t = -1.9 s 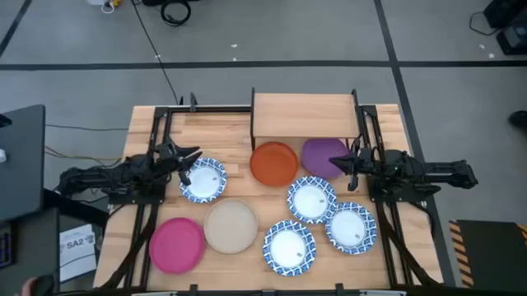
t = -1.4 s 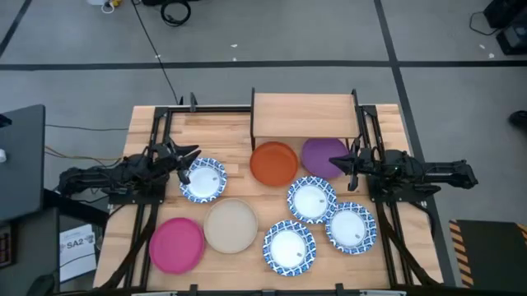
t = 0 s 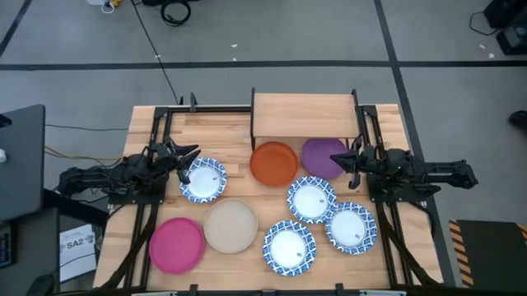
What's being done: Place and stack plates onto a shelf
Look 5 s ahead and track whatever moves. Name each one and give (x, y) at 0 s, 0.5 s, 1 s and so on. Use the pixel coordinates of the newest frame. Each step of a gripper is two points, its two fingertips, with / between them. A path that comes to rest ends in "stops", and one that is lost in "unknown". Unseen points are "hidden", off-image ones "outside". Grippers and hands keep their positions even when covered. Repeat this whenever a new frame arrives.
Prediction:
robot's right gripper: (330, 156)/(330, 156) (330, 159)/(331, 151) (336, 152)/(337, 141) (329, 158)/(331, 147) (334, 174)/(340, 165) (335, 181)/(343, 174) (327, 189)/(334, 182) (325, 193)/(332, 186) (327, 193)/(331, 188) stops

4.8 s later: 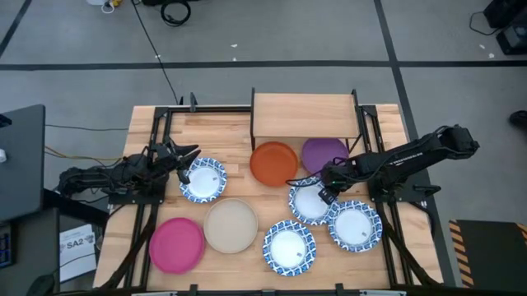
blue patterned paper plate: (313, 201) (312, 205) (312, 204) (310, 199) (301, 174) (289, 134) (280, 111) (275, 105) stops
robot's right gripper: (326, 192)/(328, 189) (325, 193)/(327, 191) (324, 190)/(325, 189) (321, 187)/(322, 186) (314, 164)/(314, 164) (308, 116)/(309, 116) (292, 102)/(293, 102) stops

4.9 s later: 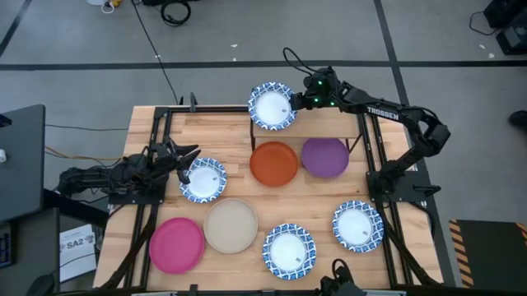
robot's right gripper: (288, 101)/(290, 101) (287, 100)/(291, 99) (286, 99)/(293, 97) (285, 92)/(292, 88) (284, 91)/(291, 88) (283, 96)/(288, 91) (290, 152)/(291, 143) (308, 180)/(310, 168) (320, 186)/(323, 175) (324, 186)/(327, 175) (325, 181)/(329, 171)

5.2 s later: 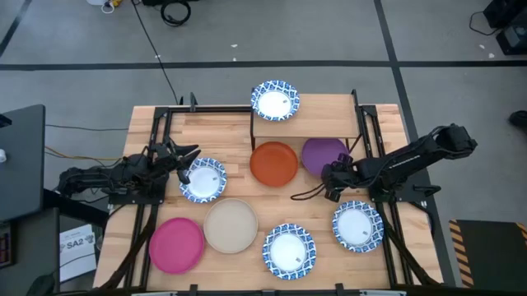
purple plate: (325, 157) (325, 159) (325, 161) (323, 163) (318, 170) (315, 171) (319, 159) (325, 141) (328, 128) (329, 120) (331, 112)
robot's right gripper: (326, 181)/(330, 171) (326, 180)/(328, 174) (327, 180)/(328, 177) (320, 187)/(321, 185) (315, 194)/(315, 192) (315, 190)/(315, 189) (321, 180)/(321, 180) (329, 160)/(329, 159) (332, 146)/(332, 146) (328, 136)/(329, 135) (327, 130)/(327, 129)

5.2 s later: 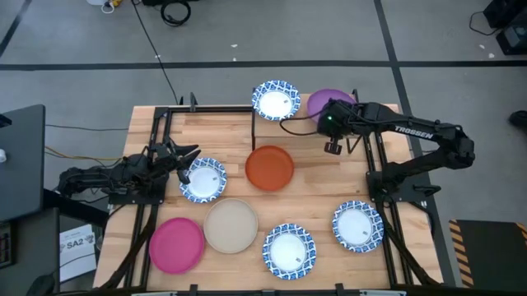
robot's left gripper: (199, 146)/(201, 150) (199, 146)/(201, 150) (199, 146)/(201, 150) (199, 146)/(201, 150) (198, 145)/(200, 149) (201, 152)/(201, 157) (213, 173)/(213, 178) (203, 196)/(203, 201) (194, 198)/(195, 205) stops

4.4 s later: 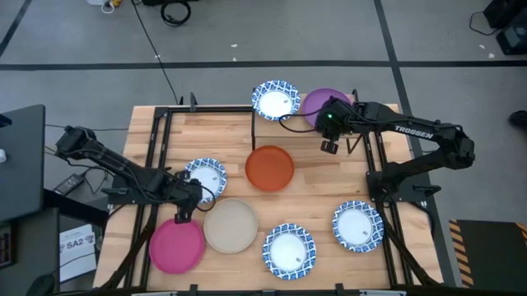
blue patterned paper plate: (203, 180) (202, 179) (201, 178) (200, 177) (200, 180) (210, 183) (220, 167) (239, 136) (258, 106) (272, 91) (277, 99)
robot's left gripper: (195, 195)/(195, 205) (196, 195)/(196, 204) (196, 196)/(196, 202) (196, 197)/(196, 200) (201, 191)/(201, 195) (210, 184)/(210, 184) (219, 168)/(219, 168) (235, 137)/(235, 138) (250, 104)/(250, 104) (268, 99)/(268, 100) (273, 107)/(273, 107)
robot's right gripper: (321, 131)/(323, 126) (321, 131)/(323, 126) (320, 130)/(322, 125) (320, 130)/(322, 125) (320, 130)/(322, 125) (320, 130)/(322, 125) (320, 130)/(322, 125) (321, 132)/(322, 127) (318, 144)/(319, 139) (316, 151)/(317, 145) (316, 153)/(316, 147)

